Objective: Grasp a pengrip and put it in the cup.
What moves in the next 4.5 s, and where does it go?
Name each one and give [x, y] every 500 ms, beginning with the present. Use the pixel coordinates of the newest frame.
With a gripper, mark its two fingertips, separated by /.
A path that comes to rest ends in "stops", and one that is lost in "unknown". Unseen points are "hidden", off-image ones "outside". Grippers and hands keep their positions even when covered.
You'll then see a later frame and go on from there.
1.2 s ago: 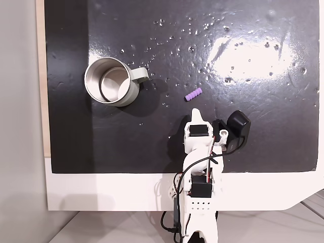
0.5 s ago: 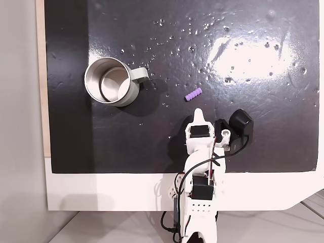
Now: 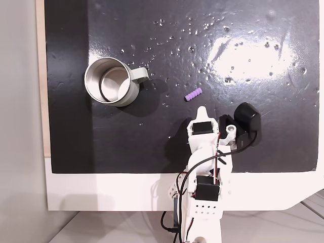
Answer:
gripper: [206, 108]/[206, 107] [210, 94]/[209, 81] [205, 94]/[202, 79] [199, 95]/[195, 82] [198, 93]/[198, 92] [188, 91]/[188, 90] [159, 71]/[159, 70] [124, 69]/[124, 68] [111, 70]/[110, 69] [111, 73]/[101, 60]

